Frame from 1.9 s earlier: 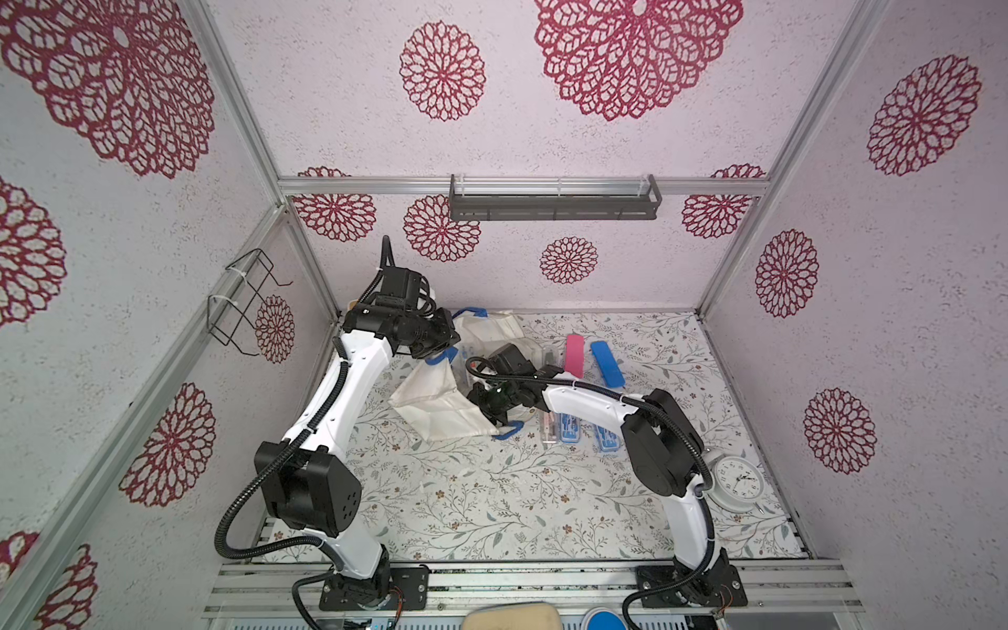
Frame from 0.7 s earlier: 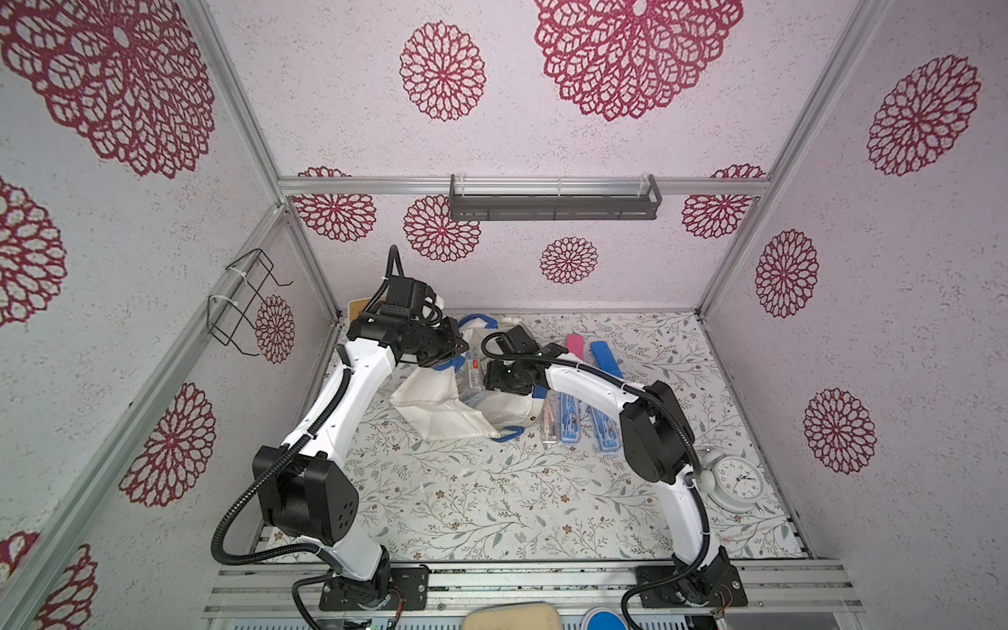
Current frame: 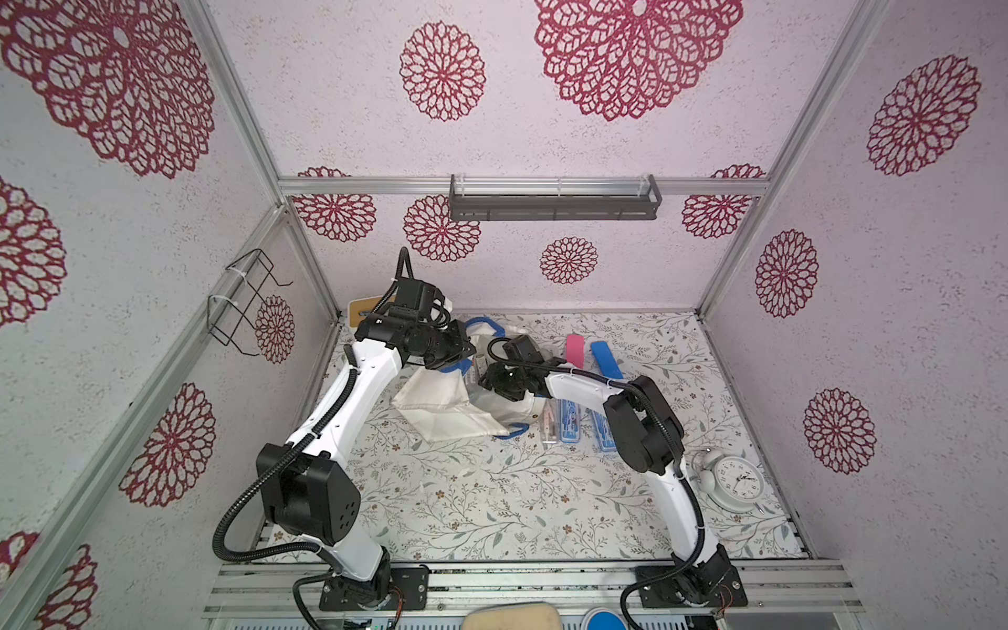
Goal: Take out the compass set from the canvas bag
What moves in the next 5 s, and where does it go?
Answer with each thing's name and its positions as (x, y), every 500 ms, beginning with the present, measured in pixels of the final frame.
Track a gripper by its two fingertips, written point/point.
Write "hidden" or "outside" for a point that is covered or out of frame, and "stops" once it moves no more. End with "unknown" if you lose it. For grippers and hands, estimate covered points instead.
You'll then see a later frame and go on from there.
white canvas bag with blue handles: (465, 384) (465, 386) (465, 386) (465, 385) (468, 378) (470, 371) (447, 365) stops
slim clear compass case with white label: hidden hidden hidden hidden hidden (517, 346) (542, 320) (539, 350) (528, 362) stops
clear compass case with red mark: (474, 373) hidden hidden hidden hidden (490, 373) (453, 367) (439, 365) stops
left gripper: (471, 351)/(466, 356) (474, 353)/(469, 358) (476, 353)/(471, 358) (473, 351)/(469, 356) (462, 345)/(458, 350) (451, 338)/(446, 345) (411, 341)/(406, 347) (392, 346)/(387, 353) (406, 343)/(402, 350) (416, 342)/(411, 348) (418, 342)/(413, 348)
right gripper: (477, 378)/(480, 387) (473, 375)/(477, 384) (474, 373)/(477, 380) (478, 373)/(480, 378) (499, 365)/(500, 370) (520, 356)/(520, 362) (548, 334)/(548, 339) (540, 356)/(542, 361) (521, 361)/(524, 367) (521, 364)/(534, 383) (510, 337)/(521, 352)

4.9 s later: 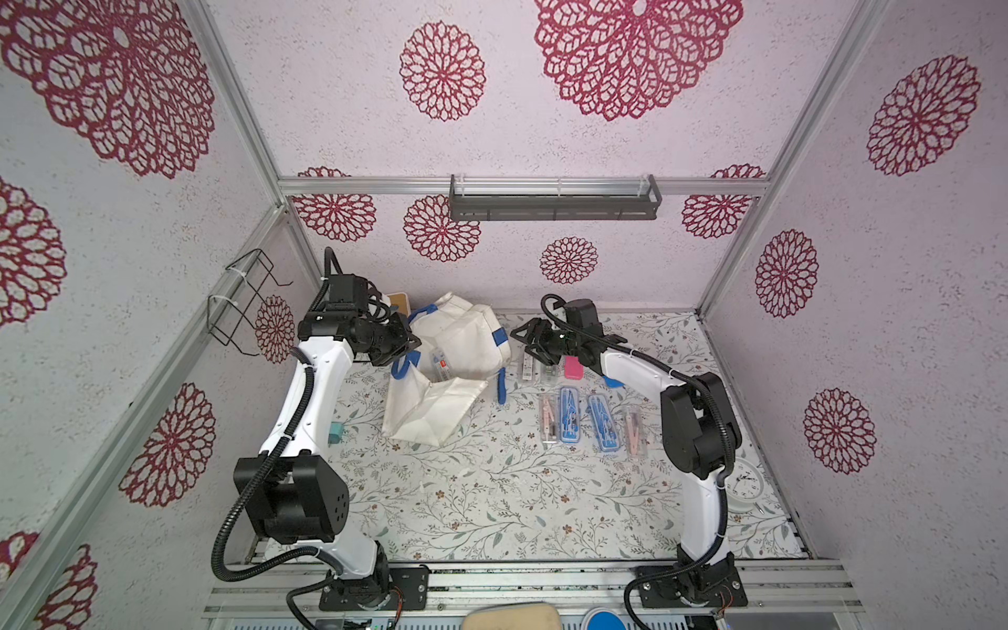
white canvas bag with blue handles: (444, 364) (444, 364) (432, 368) (441, 378) (453, 386) (450, 389) (451, 391) stops
clear compass case with red mark: (441, 367) (441, 367) (444, 371) (452, 400) (470, 394) (466, 397) (463, 397) hidden hidden hidden hidden
left gripper: (417, 342)/(413, 348) (419, 342)/(414, 348) (420, 330)/(416, 336) (450, 337)/(446, 343) (448, 341)/(443, 347) (450, 345)/(446, 351) (451, 349)/(446, 355) stops
right gripper: (512, 332)/(524, 350) (501, 354)/(507, 362) (473, 371)/(477, 378) (466, 398)/(469, 406) (505, 380)/(508, 388) (473, 405)/(476, 413) (459, 411)/(462, 420) (456, 403)/(458, 416) (450, 401)/(454, 414) stops

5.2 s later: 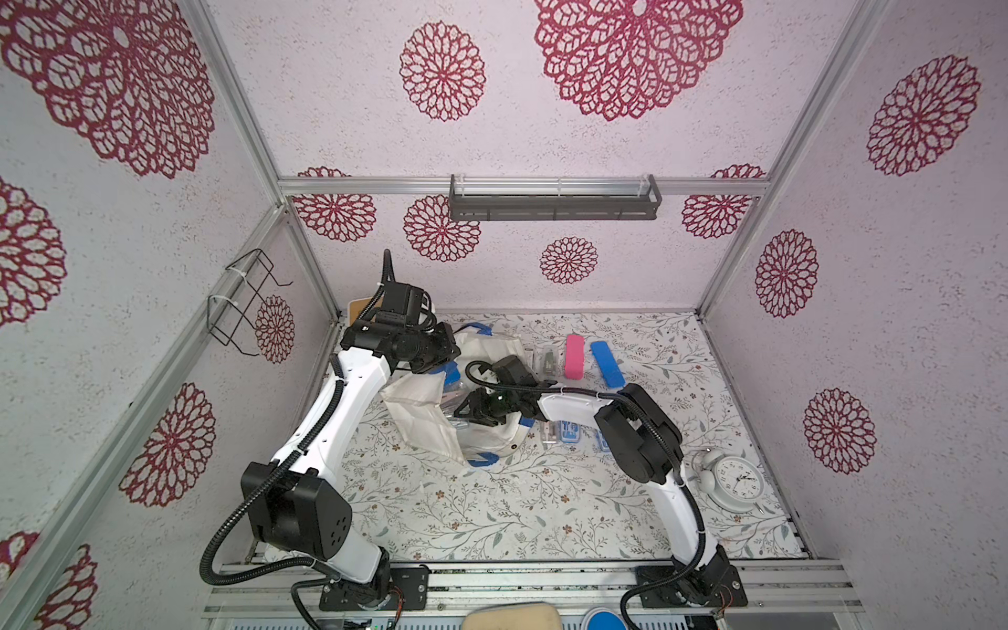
white canvas bag with blue handles: (454, 397) (451, 396) (448, 395) (447, 394) (447, 388) (449, 384) (451, 380) stops
clear plastic compass case: (458, 417) (456, 414) (453, 410) (452, 405) (456, 400) (513, 385) (583, 368) (654, 351) (644, 356) (636, 372) (636, 372)
clear bluish compass case: (452, 403) (450, 403) hidden hidden hidden hidden hidden (447, 381) stops
left gripper: (455, 353)/(450, 359) (455, 351)/(450, 358) (453, 351)/(448, 358) (450, 350)/(445, 356) (444, 346)/(439, 352) (439, 343)/(435, 349) stops
right gripper: (452, 411)/(457, 419) (446, 407)/(450, 413) (444, 404)/(447, 408) (446, 401)/(449, 406) (458, 399)/(459, 404) (520, 384)/(522, 389) (596, 365)/(597, 371) (671, 346)/(673, 353) (658, 351)/(660, 359) (655, 362)/(661, 384) (587, 326)/(595, 339)

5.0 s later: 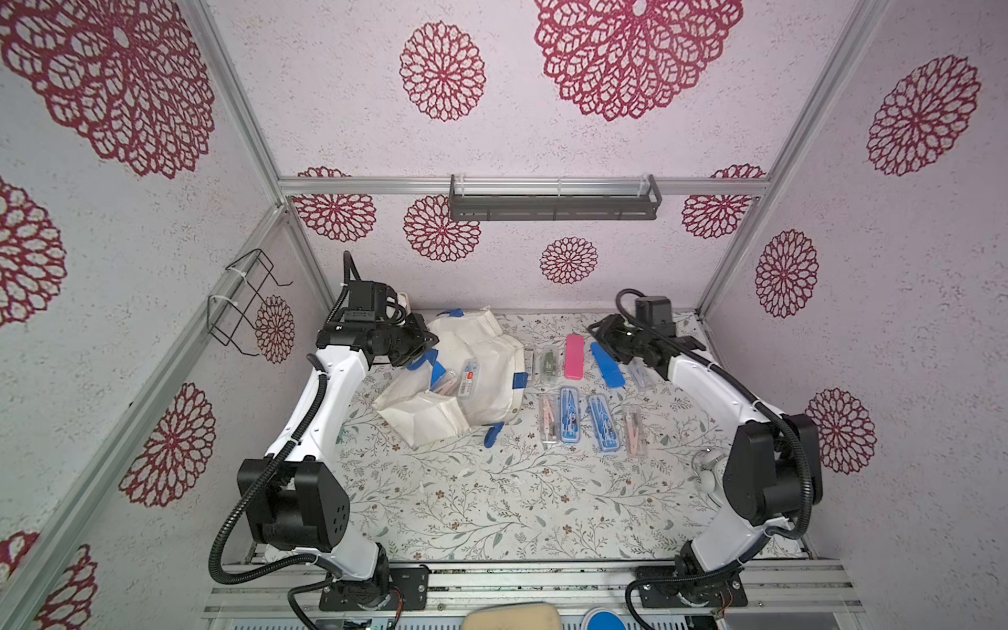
clear bluish compass case: (447, 383) (450, 386) (454, 389) hidden hidden hidden (466, 406) (469, 408) (471, 408) hidden hidden
left gripper: (435, 340)/(430, 346) (442, 344)/(437, 350) (449, 348)/(444, 354) (452, 352)/(447, 358) (453, 348)/(448, 354) (458, 348)/(453, 354) (466, 357)/(462, 363) stops
right gripper: (587, 326)/(595, 339) (526, 354)/(533, 362) (473, 381)/(477, 387) (488, 393)/(491, 399) (473, 383)/(477, 392) (465, 398)/(474, 411) (477, 391)/(490, 404) (472, 388)/(484, 404) (469, 381)/(478, 398) (469, 378)/(475, 394) (469, 375)/(473, 391)

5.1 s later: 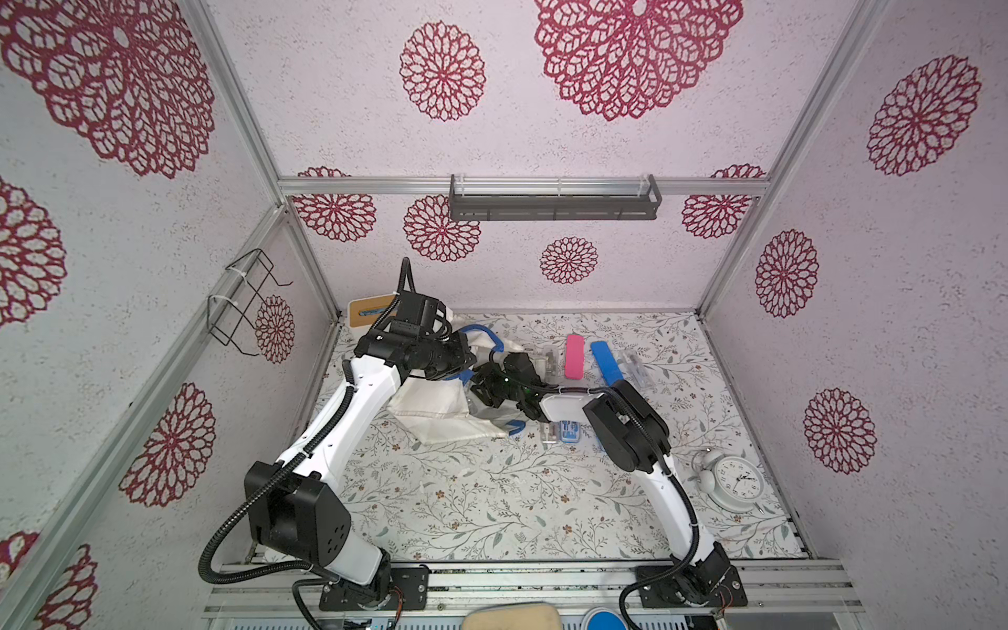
white canvas bag with blue handles: (461, 389) (461, 389) (463, 389) (466, 384) (468, 378) (463, 371) (465, 362) (475, 374) stops
left gripper: (471, 361)/(466, 367) (471, 361)/(466, 367) (468, 356)/(463, 363) (463, 348)/(459, 355) (458, 339)/(453, 345) (451, 326)/(446, 333) (465, 328)/(460, 334) (477, 339)/(472, 345) stops
right gripper: (469, 375)/(473, 391) (471, 370)/(471, 386) (473, 367)/(474, 382) (480, 364)/(484, 374) (483, 360)/(489, 368) (470, 362)/(476, 371) (461, 375)/(468, 387) (474, 379)/(485, 394) (476, 384)/(487, 400) (475, 388)/(484, 402) (478, 386)/(484, 393)

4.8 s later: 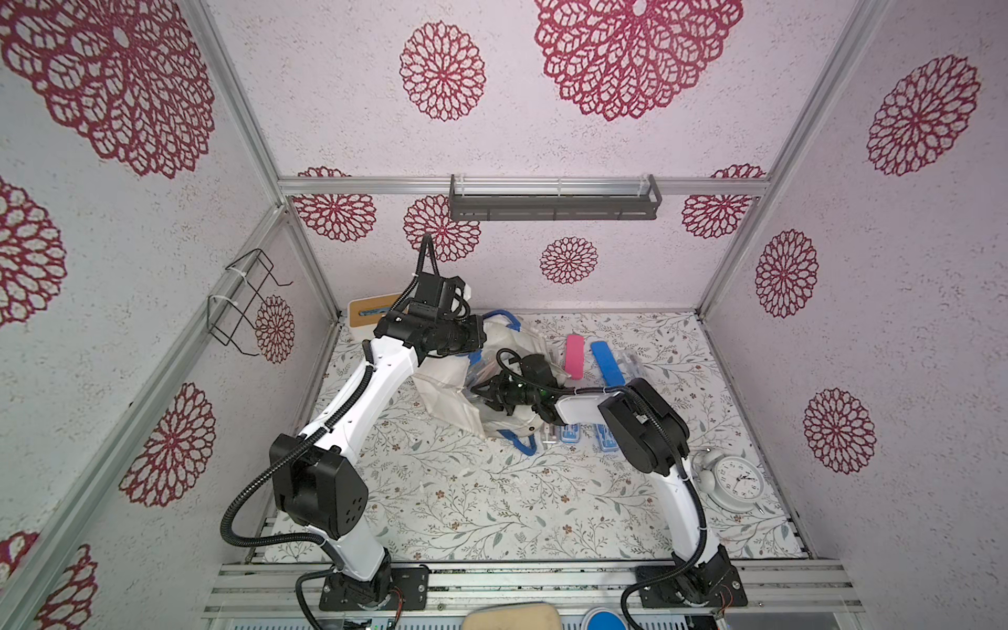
white canvas bag with blue handles: (479, 380) (473, 372) (490, 373) (468, 373) (433, 375) (432, 381) (432, 383) (433, 384) (434, 385) (439, 385) (450, 383)
clear bluish compass case: (479, 394) (488, 386) (524, 361) (513, 350) (564, 339) (518, 361) (523, 395) (519, 403) (516, 411) stops
clear compass case with red mark: (485, 375) (486, 369) (501, 373) (477, 372) (436, 372) (433, 376) (433, 378) (437, 380) (440, 382) (449, 383) (466, 384)
left gripper: (480, 343)/(476, 350) (463, 337)/(458, 344) (441, 339)/(436, 345) (425, 337)/(421, 343) (387, 351)/(383, 358) (384, 356)/(380, 362) (386, 354)/(381, 361) (394, 353)/(389, 359) (402, 351)/(397, 357) (415, 347)/(410, 353) (435, 340)/(431, 346)
right gripper: (473, 389)/(480, 398) (491, 378)/(494, 383) (539, 346)/(540, 353) (531, 339)/(532, 346) (581, 334)/(583, 340) (532, 353)/(535, 358) (539, 383)/(542, 389) (537, 376)/(544, 383) (536, 369)/(545, 377) (519, 371)/(529, 379) (479, 385)/(485, 393)

